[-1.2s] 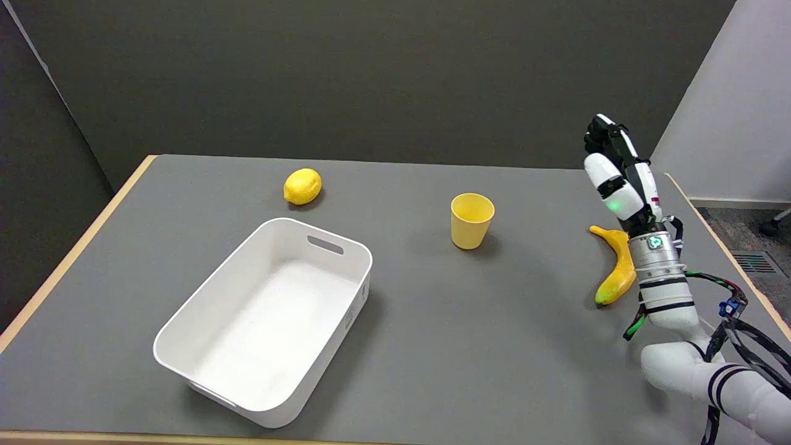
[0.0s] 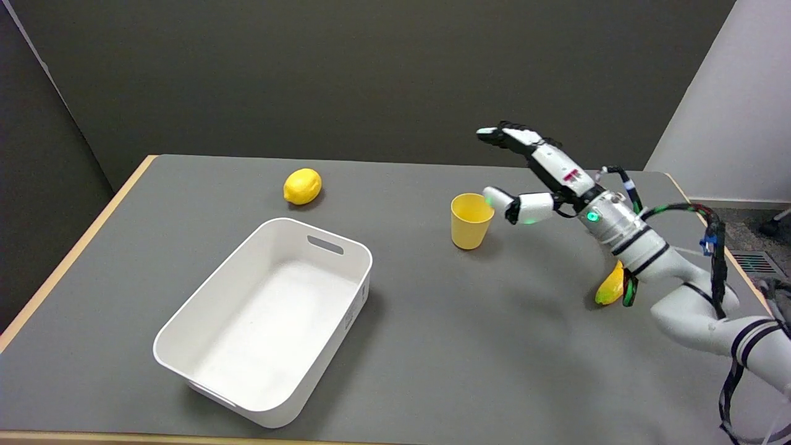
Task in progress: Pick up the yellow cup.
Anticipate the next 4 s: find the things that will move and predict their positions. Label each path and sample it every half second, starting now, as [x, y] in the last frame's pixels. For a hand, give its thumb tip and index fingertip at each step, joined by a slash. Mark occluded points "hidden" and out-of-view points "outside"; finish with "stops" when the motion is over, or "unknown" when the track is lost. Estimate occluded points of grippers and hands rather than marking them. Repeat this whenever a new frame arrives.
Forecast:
five-fingered robot hand: [486, 192]/[478, 132] [459, 224]/[444, 162] [457, 226]/[443, 163] [462, 216]/[449, 156] [461, 224]/[449, 166] [453, 235]/[445, 180] [451, 237]/[446, 185] [450, 236]/[448, 189] [449, 235]/[450, 192]

